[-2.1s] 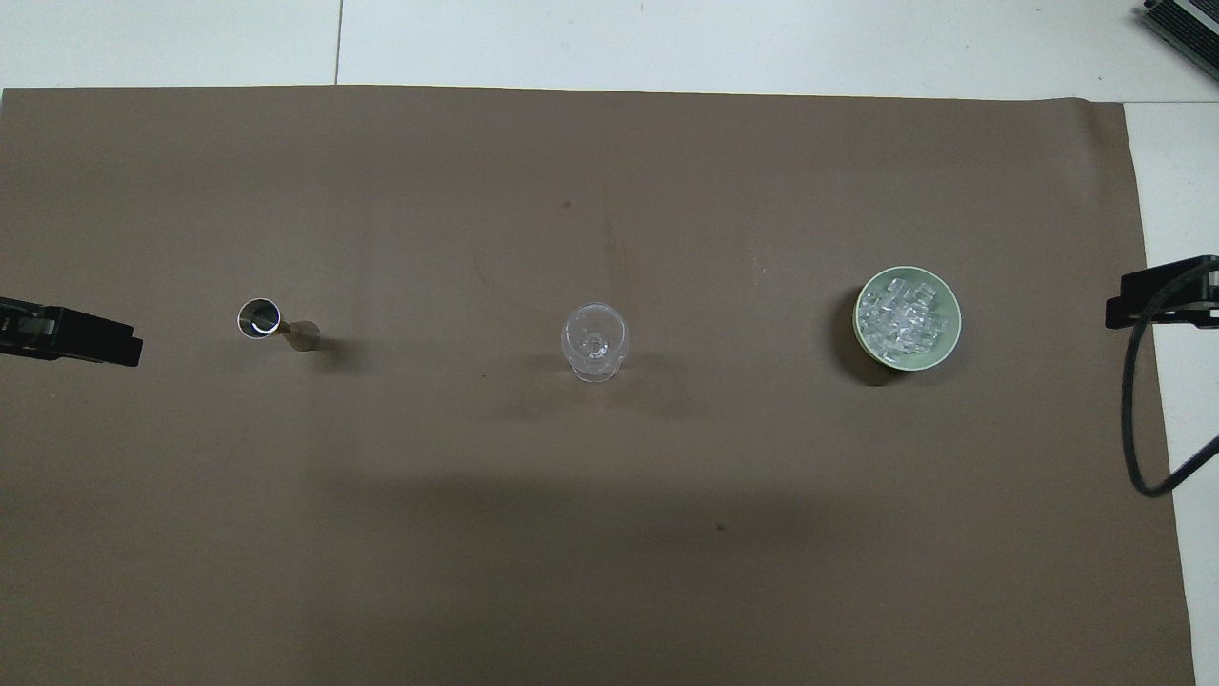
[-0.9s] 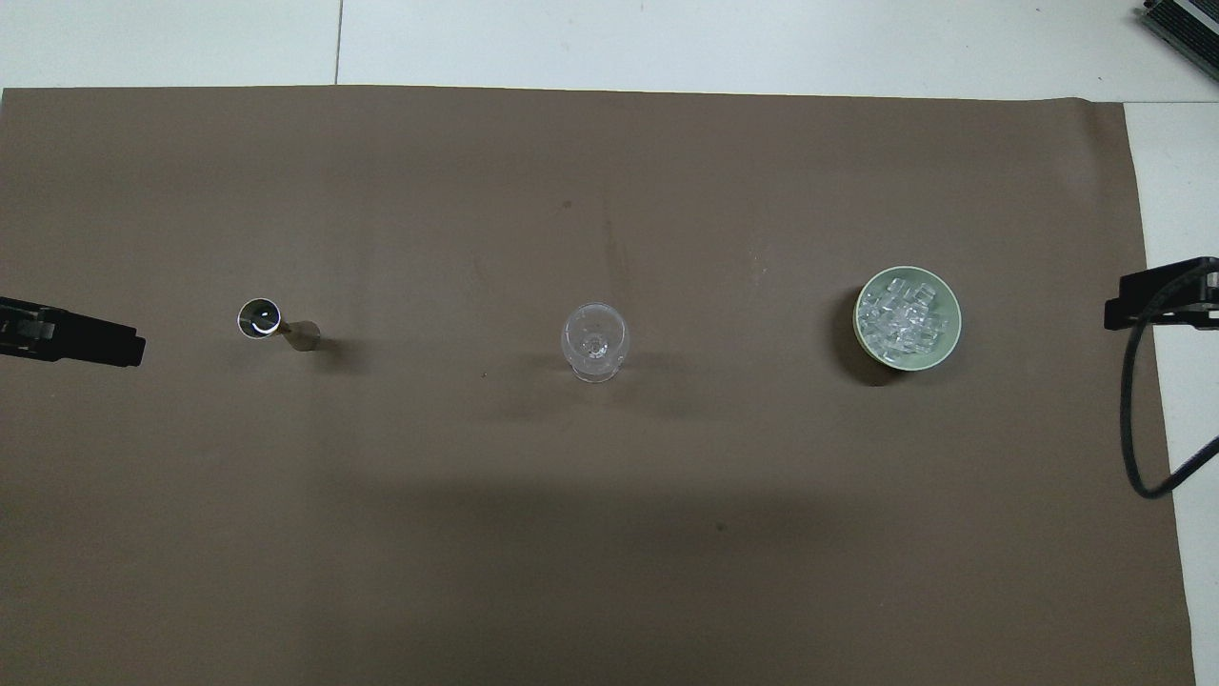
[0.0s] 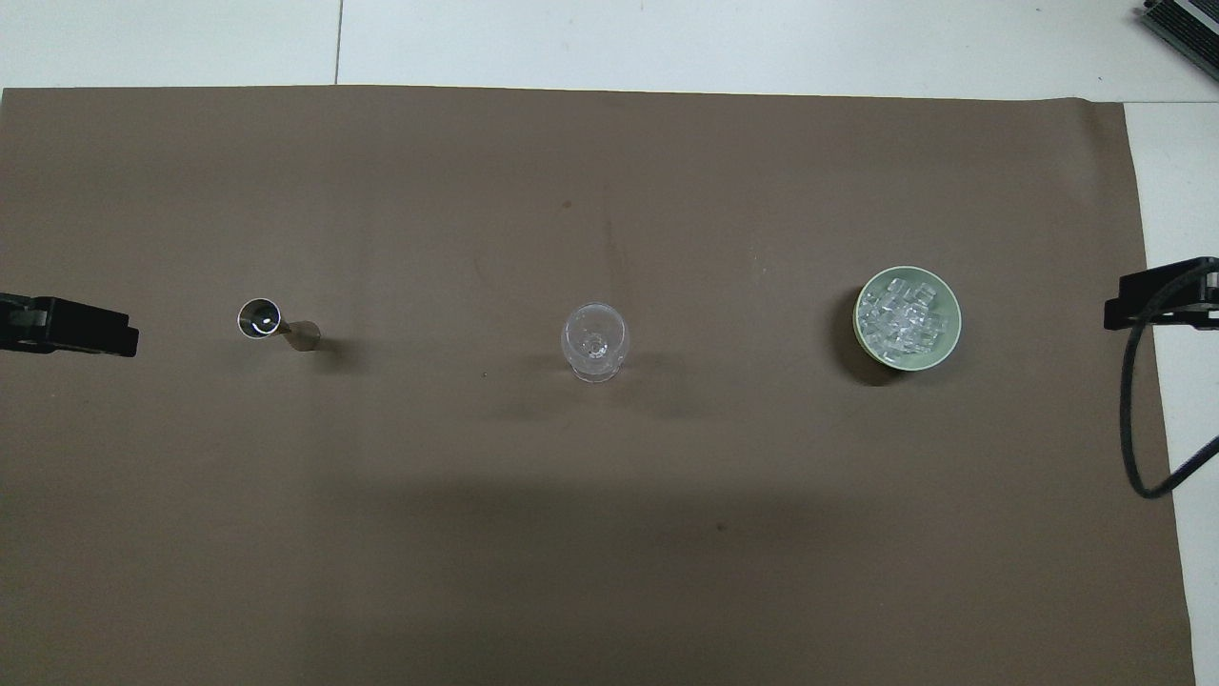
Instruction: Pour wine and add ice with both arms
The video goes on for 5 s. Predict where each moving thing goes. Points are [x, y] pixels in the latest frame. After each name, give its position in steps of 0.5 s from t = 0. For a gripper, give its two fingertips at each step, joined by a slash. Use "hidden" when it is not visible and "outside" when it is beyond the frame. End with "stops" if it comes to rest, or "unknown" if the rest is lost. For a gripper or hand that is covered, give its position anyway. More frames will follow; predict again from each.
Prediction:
left gripper: [139, 332]/[135, 353] [160, 330]/[156, 347] [180, 320]/[90, 375] [155, 298]/[99, 383] [154, 298]/[122, 388] [159, 292]/[139, 380] [163, 283]/[152, 370] [167, 281]/[152, 367] [174, 283]/[161, 366] [184, 287]/[179, 366] [207, 292]/[205, 369]

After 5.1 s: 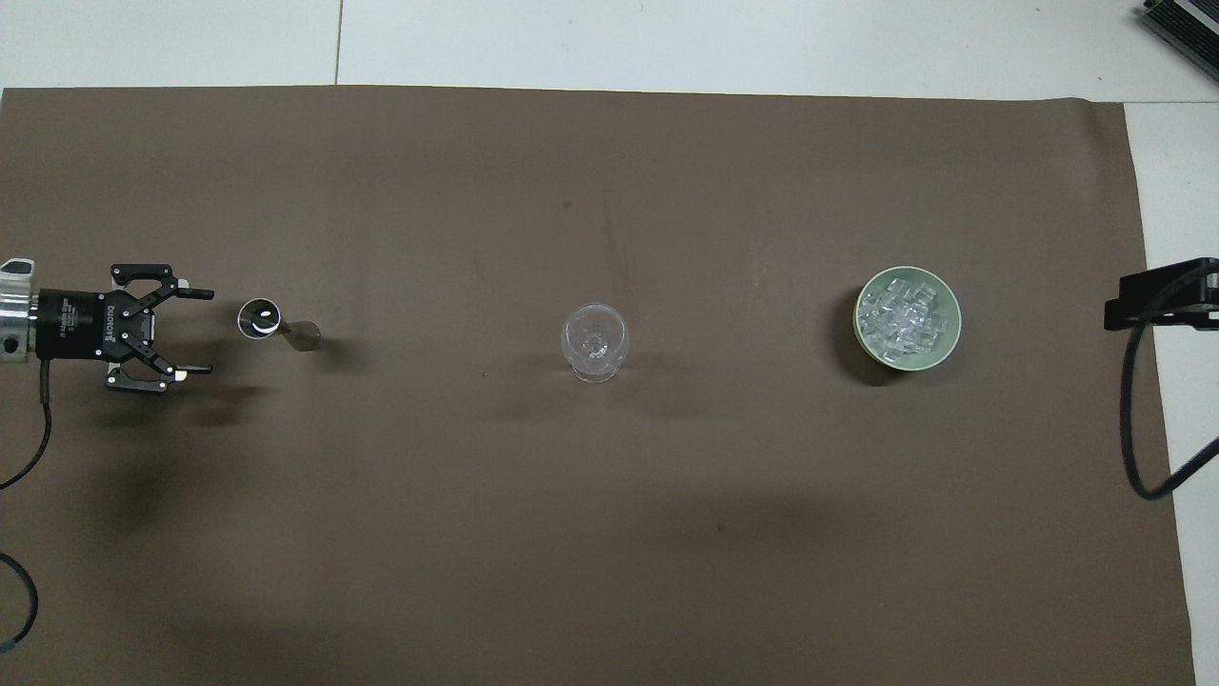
steel jigger: [278, 326] [278, 326] [278, 326] [278, 326] [278, 326] [278, 330] [280, 336] [284, 337] [281, 320] [311, 283] [385, 273]
left gripper: [213, 293]/[211, 370] [253, 295]/[253, 371] [281, 303]/[280, 379] [290, 303]/[289, 379] [295, 311]/[295, 367] [299, 320]/[299, 358] [302, 328]/[302, 351] [307, 330]/[306, 349] [304, 312]/[304, 331] [336, 278]/[334, 298] [408, 273]/[406, 293]

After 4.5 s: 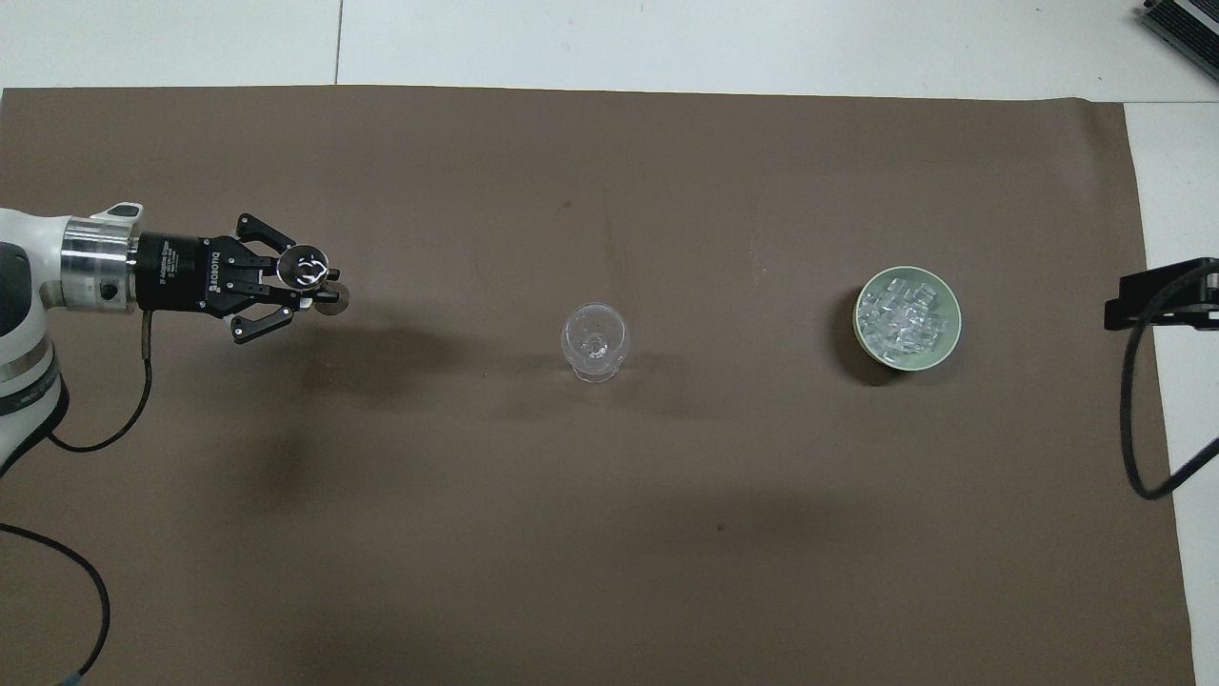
steel jigger: [314, 280] [392, 272] [469, 265] [502, 267] [529, 272] [549, 293] [558, 310] [558, 314] [555, 308] [553, 293] [563, 301]
left gripper: [339, 274]/[337, 295] [414, 273]/[413, 292] [490, 272]/[488, 290] [520, 274]/[519, 291] [544, 279]/[542, 294] [560, 294]/[556, 309] [560, 306]/[556, 321] [558, 308]/[554, 323] [554, 301]/[550, 316] [549, 285]/[545, 301] [559, 293]/[556, 308]

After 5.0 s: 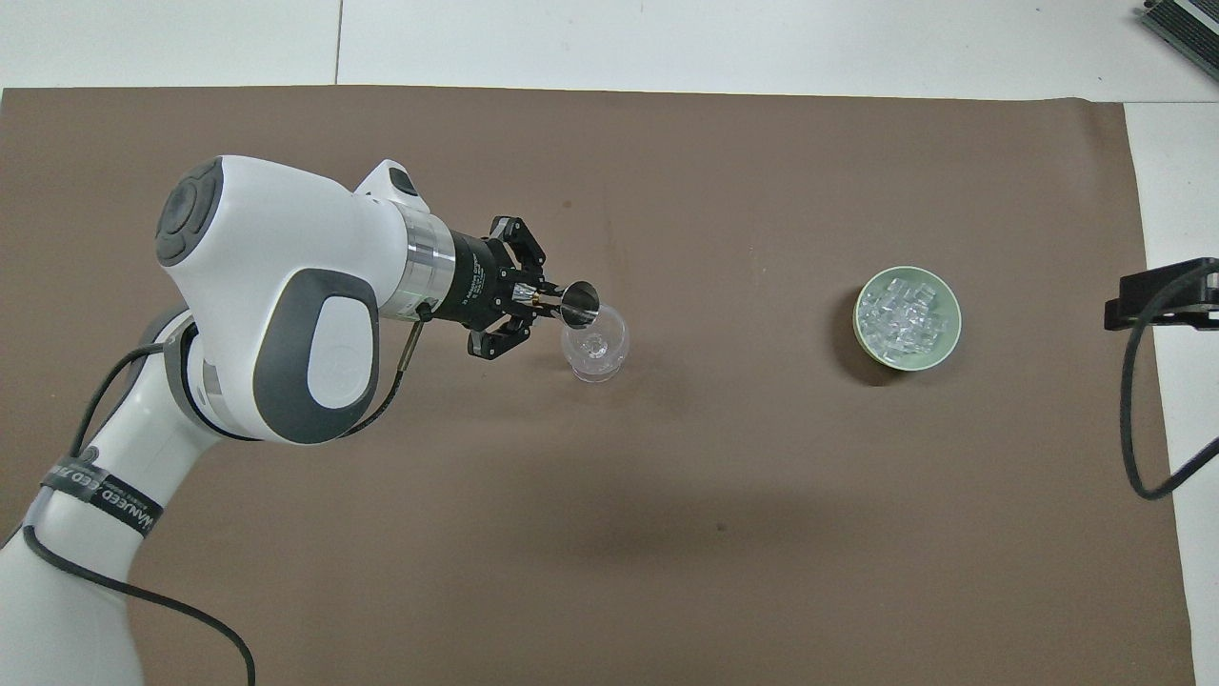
steel jigger: [564, 301] [570, 314] [568, 318] [569, 323] stops
left gripper: [560, 293]/[556, 309] [566, 305]/[562, 320] [566, 310]/[561, 325] [567, 315]/[562, 330] stops

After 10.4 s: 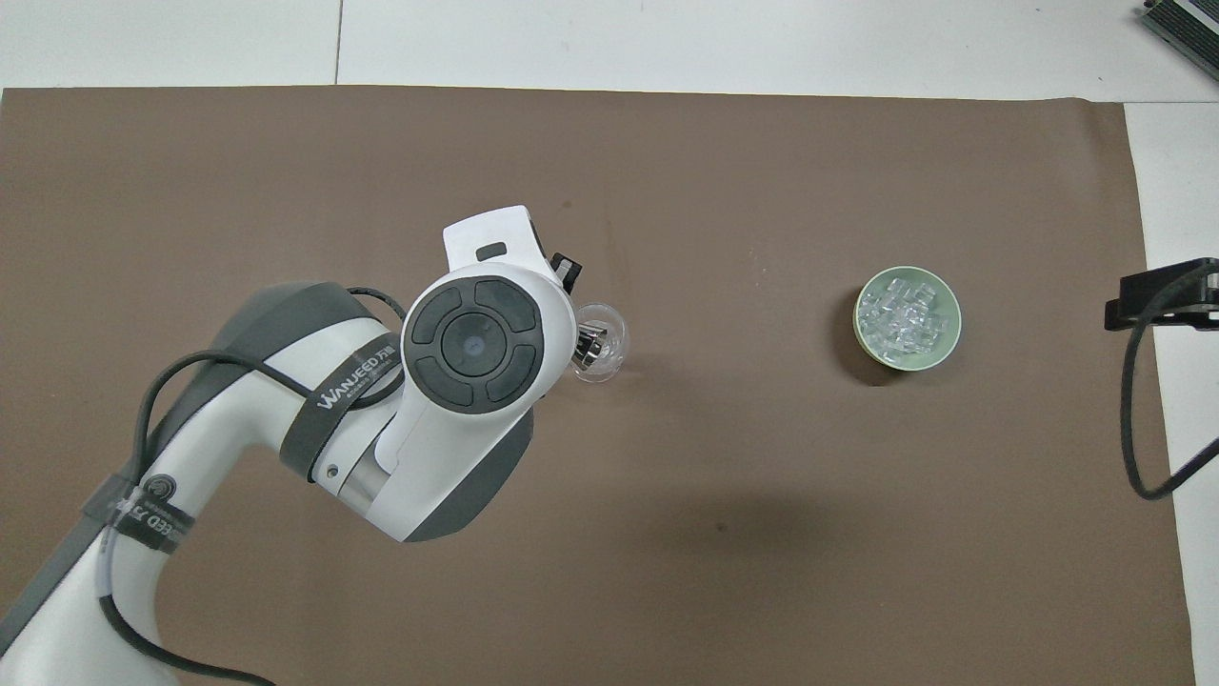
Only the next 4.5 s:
steel jigger: [575, 339] [575, 339] [574, 337] [573, 335] hidden [582, 335] [554, 306] [469, 256] [374, 243] [301, 270]
left gripper: [577, 332]/[571, 347] [577, 332]/[571, 347] [576, 330]/[571, 345] [575, 328]/[569, 343] [575, 330]/[570, 345] [584, 327]/[578, 343] [554, 298]/[550, 313] [469, 252]/[468, 270] [381, 243]/[380, 263] [321, 274]/[321, 291]
right gripper: [1105, 303]/[1105, 324] [1105, 303]/[1105, 324] [1106, 299]/[1105, 320] [1106, 289]/[1105, 310] [1104, 279]/[1104, 299] [1101, 280]/[1101, 301] [1081, 277]/[1080, 298] [1022, 270]/[1021, 287] [956, 269]/[956, 284] [903, 278]/[903, 293]

